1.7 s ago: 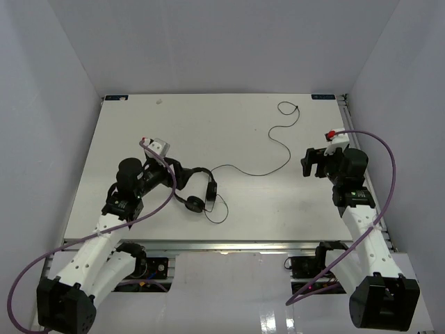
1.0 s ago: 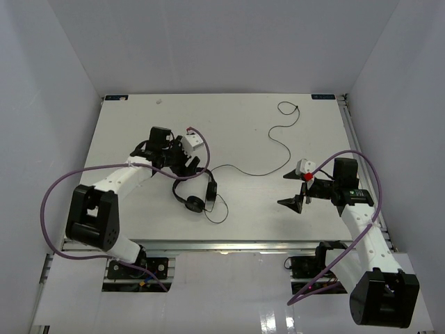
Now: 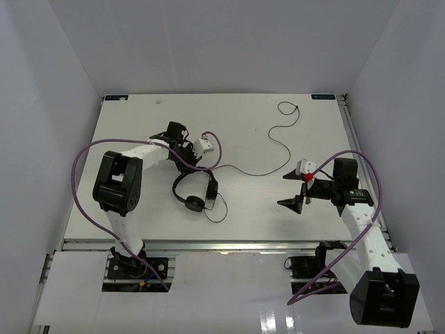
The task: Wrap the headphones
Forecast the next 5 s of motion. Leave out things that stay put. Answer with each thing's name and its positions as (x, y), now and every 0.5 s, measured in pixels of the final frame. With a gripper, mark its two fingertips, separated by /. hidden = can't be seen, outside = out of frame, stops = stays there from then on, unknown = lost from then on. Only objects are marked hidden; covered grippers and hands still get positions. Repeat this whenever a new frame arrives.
black wired headphones: (197, 189) (198, 183) (199, 181) (199, 183) (200, 179) (204, 172) (204, 167) (204, 159) (204, 156) (203, 146) (198, 124)
robot's left gripper: (193, 172)/(193, 172) (182, 167)/(182, 167) (180, 169)/(180, 169) (183, 169)/(183, 169) (185, 165)/(185, 165) (189, 156)/(189, 156) (188, 148)/(188, 148) (189, 138)/(189, 138) (190, 135)/(190, 135) (184, 126)/(184, 126) (176, 111)/(176, 111)
robot's right gripper: (277, 201)/(282, 177) (276, 195)/(282, 172) (243, 151)/(245, 130) (221, 176)/(215, 158) (211, 176)/(211, 176) (224, 165)/(224, 164) (230, 170)/(230, 170) (234, 174)/(234, 174) (239, 174)/(239, 173) (245, 178)/(245, 178) (248, 182)/(249, 182)

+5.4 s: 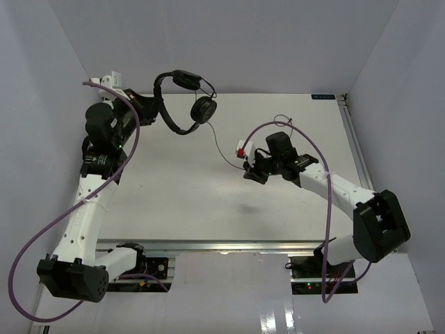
black wired headphones: (186, 102) (175, 99) (182, 115) (207, 155) (210, 162) (213, 164) (209, 163) (206, 164) (209, 156) (214, 147) (215, 144)
robot's left gripper: (161, 98)/(161, 98) (147, 98)/(147, 98) (158, 115)/(158, 115) (184, 147)/(184, 147) (197, 156)/(197, 156) (196, 151)/(196, 151) (190, 143)/(190, 143) (188, 145)/(188, 145) (189, 135)/(189, 135) (197, 123)/(197, 123) (196, 118)/(196, 118)
robot's right gripper: (244, 177)/(244, 176) (243, 151)/(243, 150) (218, 126)/(218, 126) (223, 103)/(224, 103) (234, 94)/(234, 93) (252, 103)/(252, 102) (249, 100)/(249, 99) (250, 94)/(250, 93) (246, 110)/(246, 109) (236, 125)/(236, 124) (244, 127)/(245, 127)

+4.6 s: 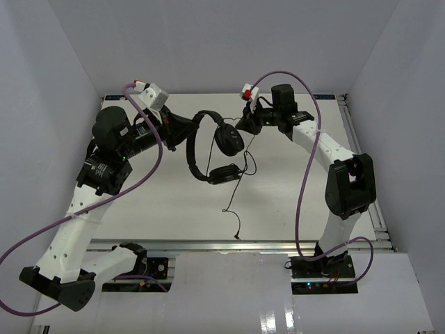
black wired headphones: (216, 148) (214, 143) (213, 140) (214, 136) (212, 122) (205, 101) (196, 93) (188, 88) (181, 98) (181, 126) (197, 155)
robot's left gripper: (199, 123)/(199, 123) (195, 118)/(195, 118) (193, 116)/(193, 116) (195, 112)/(195, 112) (188, 104)/(188, 104) (172, 87)/(172, 87) (159, 75)/(159, 75) (159, 78)/(159, 78) (150, 90)/(150, 90) (152, 122)/(152, 122) (178, 148)/(178, 148)
robot's right gripper: (236, 127)/(236, 126) (247, 128)/(248, 127) (249, 141)/(251, 140) (237, 168)/(238, 167) (233, 201)/(234, 201) (235, 192)/(235, 191) (237, 196)/(237, 194) (234, 186)/(234, 184) (234, 167)/(234, 165) (240, 142)/(240, 141) (237, 115)/(237, 114)

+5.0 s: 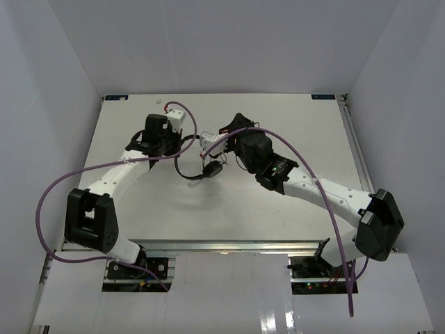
black wired headphones: (200, 157) (207, 173) (214, 186) (217, 186) (219, 177) (220, 167) (210, 148) (201, 134) (195, 130) (187, 128) (179, 130)
robot's left gripper: (178, 148)/(178, 148) (189, 161)/(189, 161) (199, 172)/(199, 172) (205, 170)/(205, 170) (205, 163)/(205, 163) (205, 149)/(205, 149) (195, 135)/(195, 135) (180, 125)/(180, 125) (172, 123)/(172, 123) (164, 122)/(164, 122) (154, 126)/(154, 126)
robot's right gripper: (237, 115)/(237, 114) (248, 110)/(249, 109) (241, 94)/(241, 92) (246, 111)/(247, 110) (250, 122)/(251, 121) (245, 143)/(245, 141) (235, 163)/(240, 152) (238, 176)/(241, 162) (242, 178)/(246, 161) (251, 172)/(256, 154) (251, 175)/(255, 158)

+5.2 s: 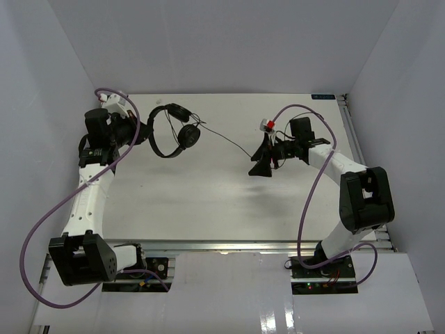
black wired headphones: (175, 130) (171, 133) (170, 136) (169, 137) (168, 136) (168, 137) (168, 137) (167, 135) (165, 130) (162, 127) (156, 116)
robot's left gripper: (152, 128)/(152, 128) (147, 132)/(147, 132) (146, 136)/(146, 136) (144, 135)/(144, 135) (143, 134)/(143, 134) (143, 135)/(143, 135) (143, 135)/(143, 135) (142, 134)/(142, 134) (140, 128)/(140, 128) (136, 125)/(136, 125) (128, 119)/(128, 119)
robot's right gripper: (248, 173)/(250, 159) (250, 147)/(254, 136) (258, 130)/(262, 125) (263, 122)/(267, 123) (280, 117)/(290, 125) (299, 118)/(317, 127) (304, 131)/(320, 141) (292, 144)/(305, 138) (298, 165)/(306, 154) (328, 141)/(348, 132) (340, 141)/(360, 132)

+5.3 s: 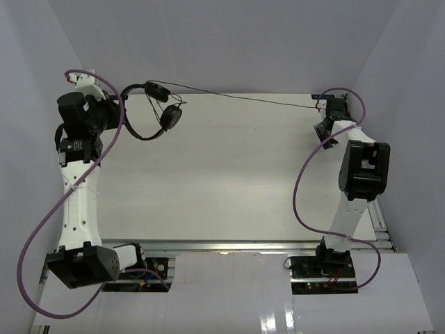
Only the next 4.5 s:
black wired headphones: (153, 110) (144, 92) (147, 92) (153, 100) (156, 104) (158, 108) (160, 109) (157, 104) (153, 106) (173, 122)
robot's left gripper: (123, 108)/(123, 108) (113, 90)/(113, 90) (113, 85)/(113, 85) (127, 96)/(127, 96) (131, 102)/(131, 102) (133, 106)/(133, 106) (136, 106)/(136, 106) (131, 101)/(131, 101) (122, 102)/(122, 102) (153, 119)/(153, 119)
robot's right gripper: (333, 146)/(353, 137) (320, 153)/(337, 146) (313, 149)/(328, 143) (258, 171)/(262, 151) (197, 163)/(198, 144) (151, 160)/(154, 145) (136, 160)/(137, 153) (167, 172)/(167, 172) (182, 174)/(182, 173) (213, 159)/(213, 158)

